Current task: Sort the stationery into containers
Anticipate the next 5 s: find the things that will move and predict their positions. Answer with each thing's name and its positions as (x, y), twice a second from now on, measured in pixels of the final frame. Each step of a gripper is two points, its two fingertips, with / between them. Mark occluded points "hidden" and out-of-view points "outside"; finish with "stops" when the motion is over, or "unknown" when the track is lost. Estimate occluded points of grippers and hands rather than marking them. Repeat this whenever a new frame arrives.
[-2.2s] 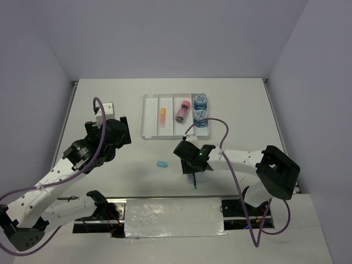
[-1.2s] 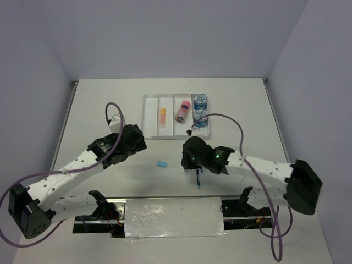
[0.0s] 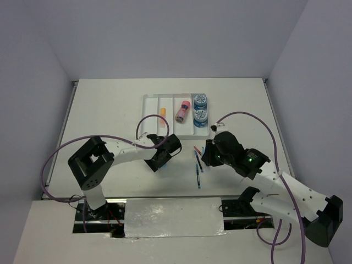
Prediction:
blue highlighter cap: (162, 164) (171, 154) (181, 144) (183, 146) (183, 147) (183, 149) (183, 149) (180, 145) (178, 141) (176, 137) (171, 155)
blue highlighter body: (205, 158) (191, 165) (176, 173) (180, 172) (185, 173) (185, 169) (185, 164) (184, 158) (183, 155) (182, 152) (182, 150)
robot's left gripper: (156, 168)/(164, 161) (161, 161)/(165, 158) (179, 142)/(182, 143) (184, 144)/(185, 147) (183, 144)/(183, 148) (184, 146)/(184, 150) (184, 147)/(184, 151) (180, 143)/(180, 147) (184, 135)/(187, 146) (185, 137)/(186, 142) (181, 133)/(186, 146)
robot's right gripper: (203, 158)/(207, 158) (194, 165)/(198, 164) (173, 173)/(174, 171) (180, 174)/(180, 171) (183, 172)/(183, 168) (184, 170)/(184, 165) (183, 163)/(183, 159) (183, 157)/(183, 153) (182, 153)/(181, 148) (181, 150)/(181, 146) (180, 150)/(180, 146)

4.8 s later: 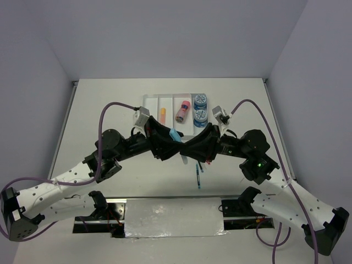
blue highlighter cap: (175, 135) (165, 185) (167, 194) (167, 196) (167, 196) hidden (163, 196) (161, 193) hidden hidden hidden
blue highlighter body: (182, 151) (182, 149) (189, 148) (201, 149) (208, 150) stops
robot's left gripper: (183, 135)/(187, 145) (180, 133)/(186, 146) (142, 123)/(159, 124) (141, 164)/(159, 168) (159, 186)/(171, 197) (164, 188)/(172, 197) (166, 193)/(170, 196) (165, 184)/(168, 187) (167, 162)/(172, 164) (169, 161)/(174, 162) (165, 162)/(176, 165)
robot's right gripper: (180, 150)/(180, 146) (180, 148)/(181, 143) (186, 146)/(188, 143) (201, 146)/(205, 145) (205, 149)/(209, 148) stops

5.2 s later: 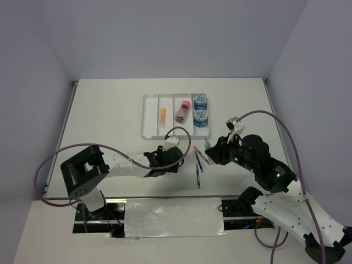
blue highlighter cap: hidden hidden hidden hidden (173, 135) (172, 137) (171, 136) (170, 137) (168, 137) (163, 131) (161, 129)
blue highlighter body: (209, 151) (209, 151) (209, 151) (198, 158) (185, 165) (181, 163) (175, 159) (173, 157) (172, 153) (167, 147) (166, 144)
robot's left gripper: (164, 161)/(175, 164) (166, 160)/(174, 163) (167, 162)/(171, 163) (171, 140)/(176, 140) (175, 131)/(176, 133) (173, 132)/(174, 134) (173, 131)/(173, 133) (172, 133)/(173, 135) (170, 132)/(171, 134) (165, 127)/(166, 129) (164, 123)/(165, 126)
robot's right gripper: (206, 150)/(210, 149) (206, 150)/(210, 149) (205, 150)/(209, 149) (191, 160)/(193, 157) (185, 165)/(184, 162) (180, 164)/(179, 160) (173, 158)/(172, 155) (173, 156)/(172, 153) (170, 151)/(170, 148) (166, 143)/(166, 140) (163, 139)/(163, 135)

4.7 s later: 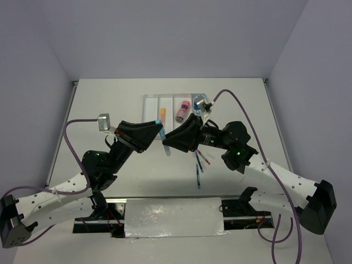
blue highlighter cap: (160, 127) (163, 130) (167, 130) (170, 127) (169, 127) (167, 128) (167, 133) (166, 137) (165, 136) stops
blue highlighter body: (165, 142) (167, 145) (170, 145) (173, 141) (171, 140) (171, 141) (171, 145) (171, 148) (170, 148) (169, 147) (167, 145)
robot's left gripper: (163, 123)/(163, 125) (166, 127)/(167, 131) (169, 130)/(170, 136) (173, 131)/(175, 140) (173, 137)/(177, 148) (169, 133)/(174, 143) (170, 133)/(174, 143) (172, 135)/(175, 141) (172, 136)/(174, 141) (170, 135)/(172, 141) (170, 134)/(172, 139)
robot's right gripper: (163, 139)/(163, 135) (165, 142)/(165, 139) (168, 143)/(167, 138) (171, 138)/(170, 134) (167, 138)/(167, 134) (169, 143)/(168, 138) (169, 148)/(168, 143) (169, 149)/(168, 144) (168, 148)/(168, 143) (167, 150)/(165, 141) (159, 156)/(158, 151)

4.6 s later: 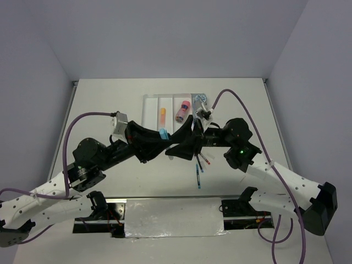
blue highlighter cap: (164, 135) (164, 133) (163, 132) (163, 134) (161, 134) (157, 130) (153, 118) (151, 94) hidden hidden hidden
blue highlighter body: (168, 147) (167, 144) (166, 142) (166, 143) (165, 142) (161, 138) (159, 128) (154, 103) hidden hidden hidden
robot's left gripper: (170, 135)/(172, 141) (169, 134)/(172, 139) (161, 119)/(169, 134) (166, 122)/(172, 134) (170, 125)/(172, 130) (164, 122)/(167, 126) (144, 117)/(160, 118) (83, 133)/(105, 125) (88, 138)/(110, 133) (83, 140)/(106, 134) (94, 140)/(117, 136)
robot's right gripper: (165, 152)/(164, 142) (159, 156)/(158, 150) (158, 154)/(158, 149) (159, 158)/(158, 153) (159, 155)/(159, 150) (155, 149)/(154, 144) (154, 140)/(155, 136) (152, 106)/(156, 105) (163, 113)/(167, 113) (160, 115)/(170, 116) (183, 119)/(189, 119)

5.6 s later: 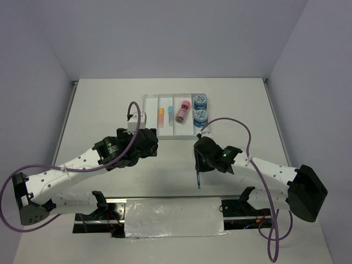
light blue pen: (198, 177) (198, 177) (196, 176) (205, 159) (216, 147) (227, 147) (227, 148) (227, 149) (226, 149) (223, 150) (219, 152)
robot's left gripper: (131, 145)/(152, 145) (133, 149)/(154, 150) (134, 150)/(154, 151) (137, 147)/(158, 148) (166, 147)/(184, 146) (182, 151)/(193, 151) (183, 151)/(193, 151) (185, 152)/(194, 153) (186, 153)/(192, 153) (187, 153)/(190, 153) (178, 147)/(182, 146)
robot's right gripper: (196, 168)/(201, 167) (194, 172)/(199, 171) (195, 174)/(197, 174) (185, 176)/(185, 176) (219, 144)/(219, 144) (228, 146)/(228, 146) (228, 146)/(228, 146) (227, 147)/(227, 147) (227, 148)/(227, 148) (226, 148)/(226, 148) (208, 155)/(208, 155)

